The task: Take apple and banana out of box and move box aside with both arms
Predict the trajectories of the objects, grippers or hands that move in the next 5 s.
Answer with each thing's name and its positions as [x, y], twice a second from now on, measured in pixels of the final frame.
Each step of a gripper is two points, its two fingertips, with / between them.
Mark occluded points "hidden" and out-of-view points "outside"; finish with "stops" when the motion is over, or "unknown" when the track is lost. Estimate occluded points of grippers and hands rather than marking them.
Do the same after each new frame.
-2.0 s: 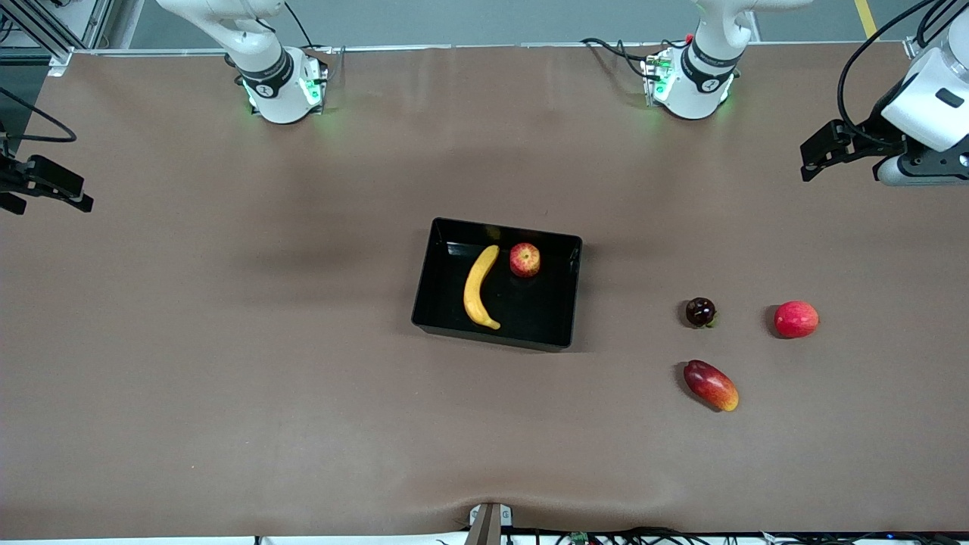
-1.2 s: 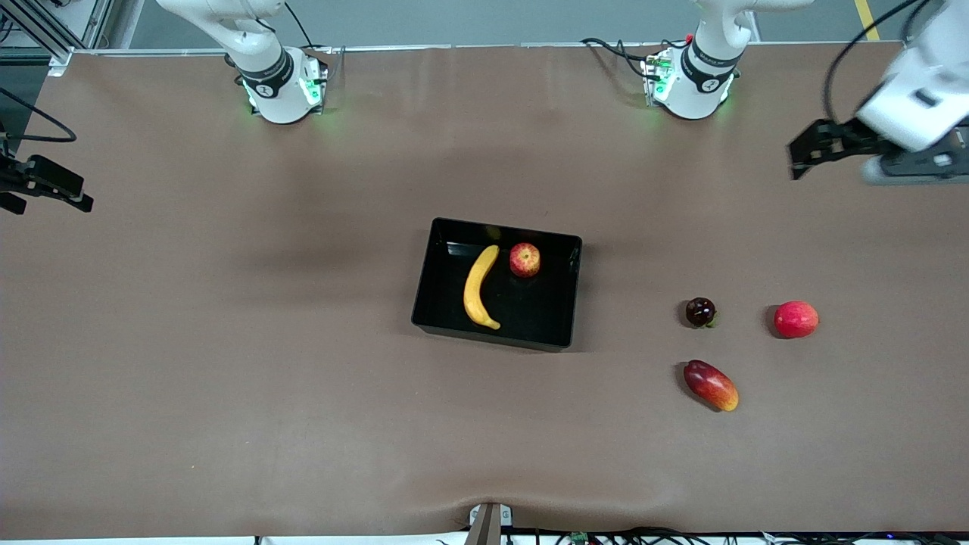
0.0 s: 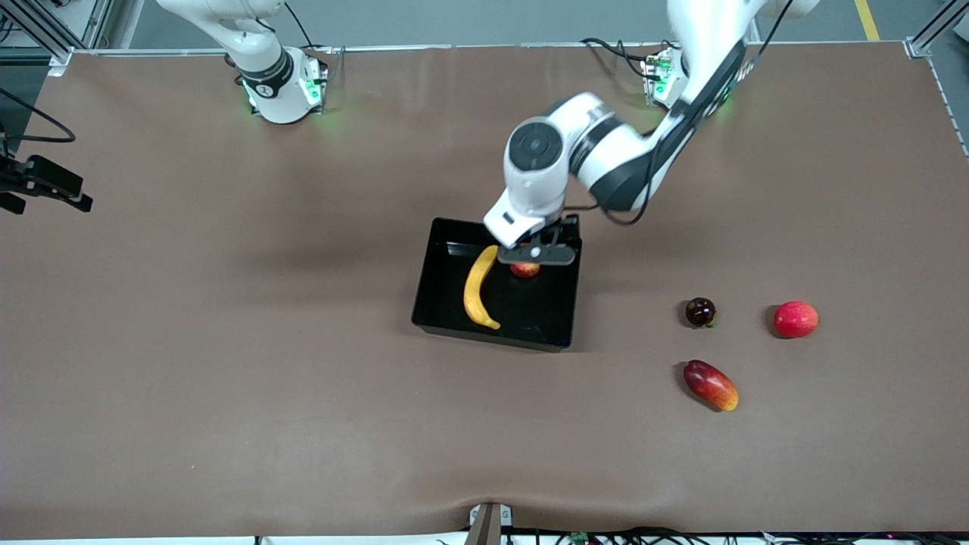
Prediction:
red-yellow apple: [524, 259] [524, 259] [524, 259] [525, 263] [556, 279] [643, 306] [723, 345] [796, 383] [790, 400] stops
robot's left gripper: [515, 238]/[559, 240] [500, 251]/[540, 252] [506, 254]/[541, 255] [504, 260]/[533, 261] [531, 263]/[566, 262] [647, 295]/[685, 296] [751, 329]/[788, 336] [785, 372]/[820, 384] [780, 388]/[812, 400] [781, 392]/[825, 407] [765, 381]/[814, 394]

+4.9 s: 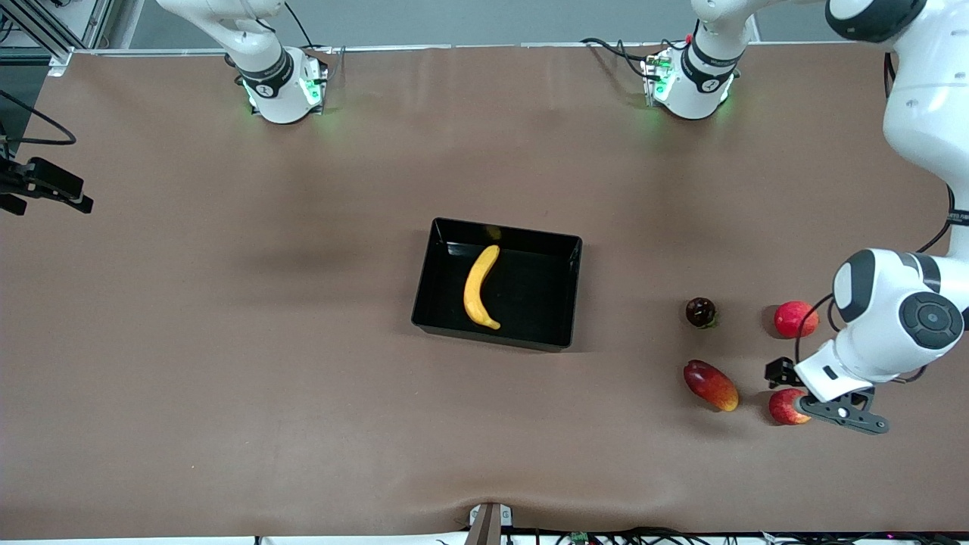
yellow banana: [477, 288] [477, 288] [477, 288] [477, 288] [477, 288] [475, 289] [478, 296] [494, 310] [564, 324] [678, 331] [742, 330]
robot's left gripper: [771, 384]/[821, 398] [672, 347]/[720, 357] [533, 294]/[579, 301] [471, 284]/[513, 293] [454, 281]/[493, 289] [454, 284]/[485, 290] [458, 294]/[473, 297] [475, 310]/[492, 312] [537, 315]/[557, 317] [671, 328]/[691, 332] [723, 320]/[741, 324]
robot's right gripper: [26, 209]/[87, 207] [26, 210]/[88, 208] [27, 211]/[89, 208] [25, 210]/[86, 209] [28, 214]/[89, 212] [65, 244]/[120, 242] [97, 263]/[148, 261] [146, 278]/[193, 277] [249, 295]/[290, 292] [361, 290]/[402, 292] [405, 285]/[443, 290]

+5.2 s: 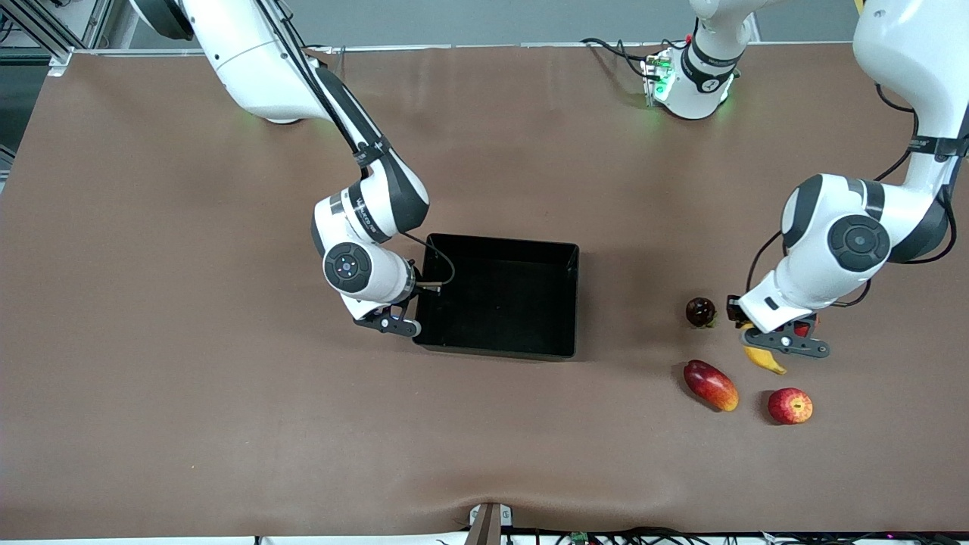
black box: [497, 297] [493, 307] [439, 307] [356, 309] [258, 309] [216, 308] stops
robot's left gripper: [739, 324]/[757, 328] [731, 326]/[747, 329] [727, 328]/[743, 331] [730, 329]/[745, 333] [732, 333]/[766, 341] [762, 337]/[812, 346] [811, 312]/[875, 317] [849, 289]/[922, 290] [839, 228]/[910, 222] [833, 209]/[900, 201] [834, 180]/[901, 173]
robot's right gripper: [409, 284]/[435, 289] [421, 286]/[423, 286] [369, 284]/[372, 284] [275, 290]/[277, 290] [167, 298]/[170, 298] [147, 297]/[149, 297] [144, 297]/[150, 298] [95, 315]/[129, 316] [61, 313]/[106, 318] [78, 279]/[134, 276] [61, 195]/[122, 193]

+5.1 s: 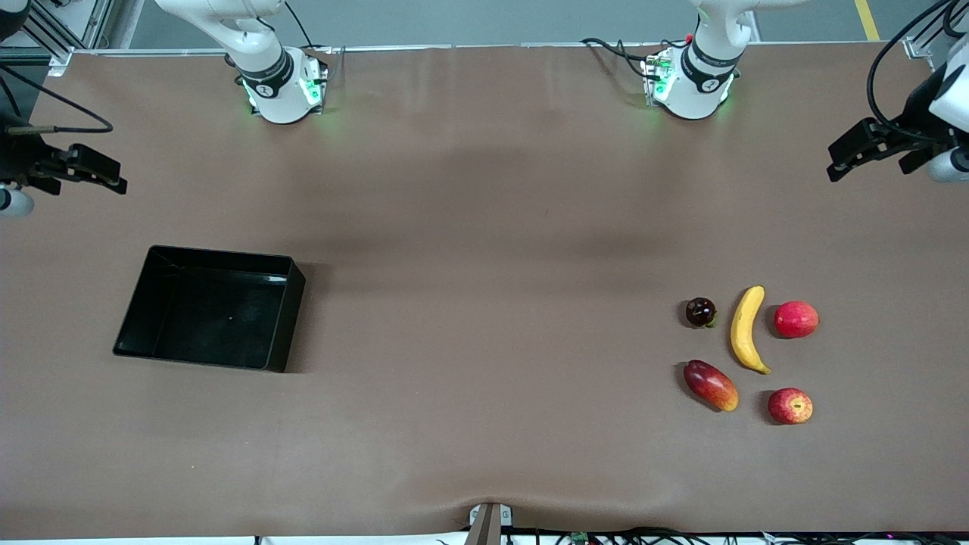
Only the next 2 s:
robot's left gripper: [831, 177]/[897, 170] [806, 170]/[870, 165] stops
robot's right gripper: [61, 189]/[122, 188] [56, 194]/[117, 194] [36, 193]/[99, 194] [13, 188]/[78, 189] [15, 183]/[79, 182]

